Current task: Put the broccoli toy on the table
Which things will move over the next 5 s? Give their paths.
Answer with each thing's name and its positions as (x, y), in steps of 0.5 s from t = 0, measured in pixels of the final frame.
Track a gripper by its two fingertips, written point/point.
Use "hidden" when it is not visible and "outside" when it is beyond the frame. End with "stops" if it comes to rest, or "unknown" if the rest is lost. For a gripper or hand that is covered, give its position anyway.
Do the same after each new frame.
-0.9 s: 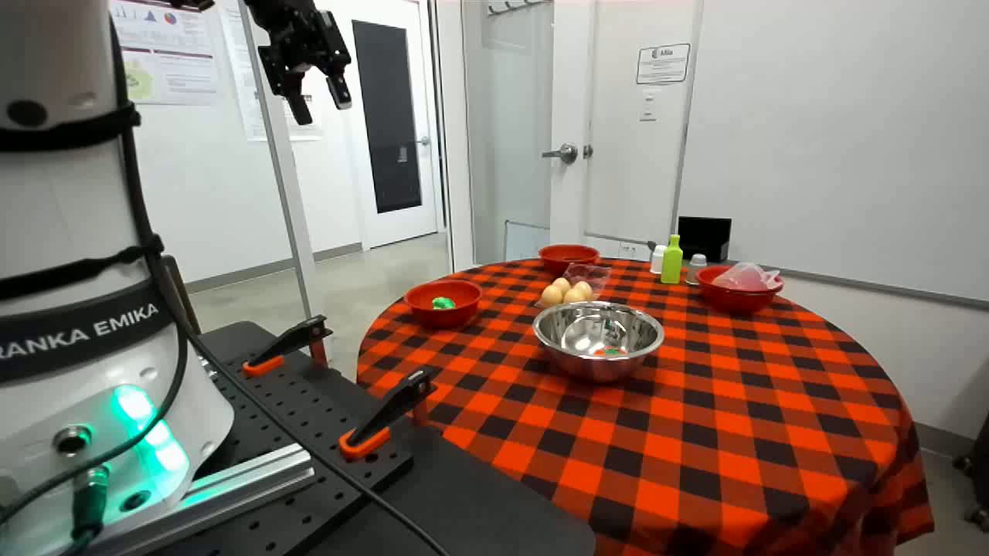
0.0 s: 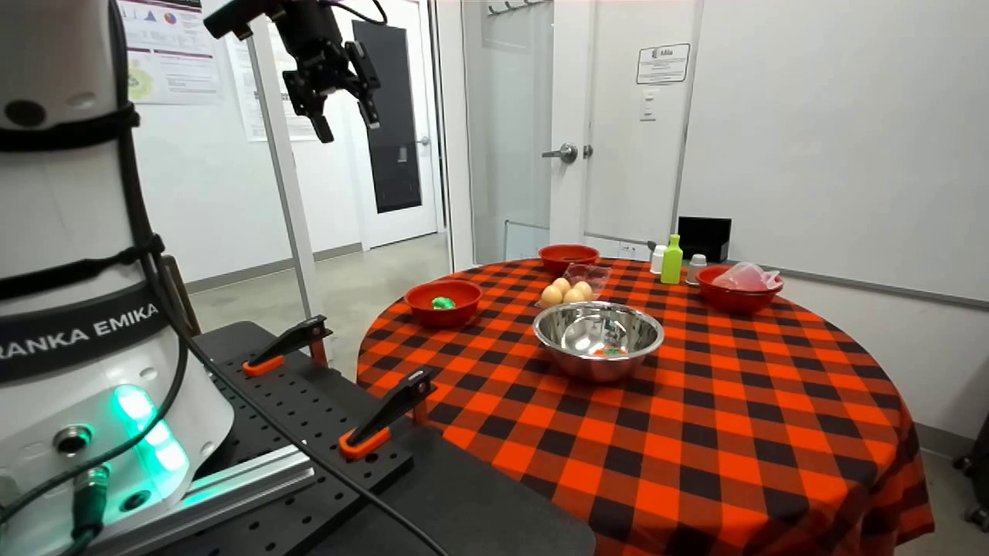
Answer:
gripper: (374, 128)/(332, 142) (403, 160)/(360, 170) (436, 193)/(394, 200) (456, 225)/(415, 230) (457, 259)/(418, 262) (456, 277)/(418, 279) (454, 289)/(416, 290) (453, 300)/(415, 300) (459, 305)/(421, 306) (460, 311)/(431, 312) (460, 310)/(438, 310)

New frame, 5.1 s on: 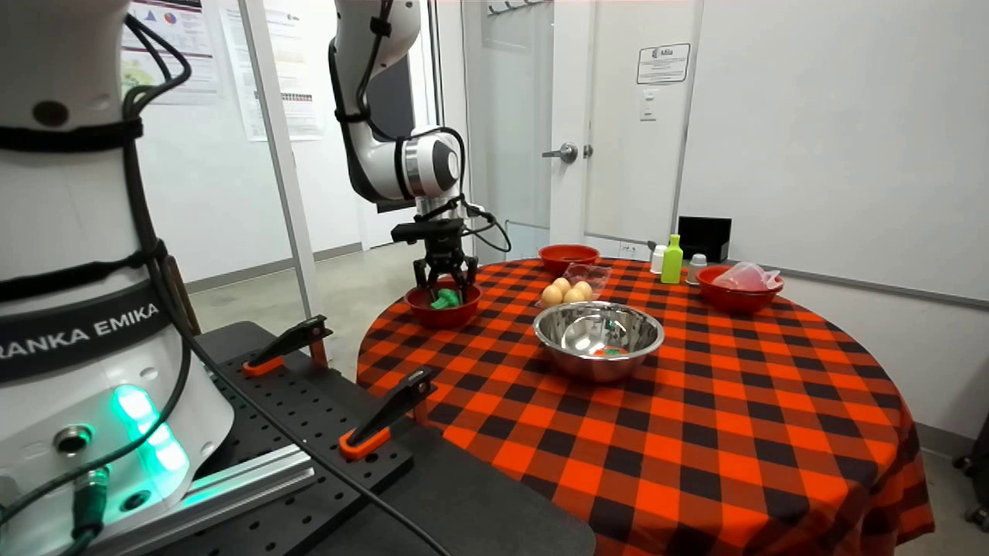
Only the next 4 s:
green broccoli toy: (447, 300) (454, 256) (464, 265) (470, 288) (477, 305) (483, 322) (485, 334) stops
gripper: (462, 305)/(440, 305) (471, 260)/(449, 262) (483, 266)/(460, 268) (491, 299)/(468, 300) (500, 309)/(477, 309) (501, 332)/(480, 331) (506, 340)/(480, 338) (516, 334)/(482, 331) (518, 305)/(483, 303)

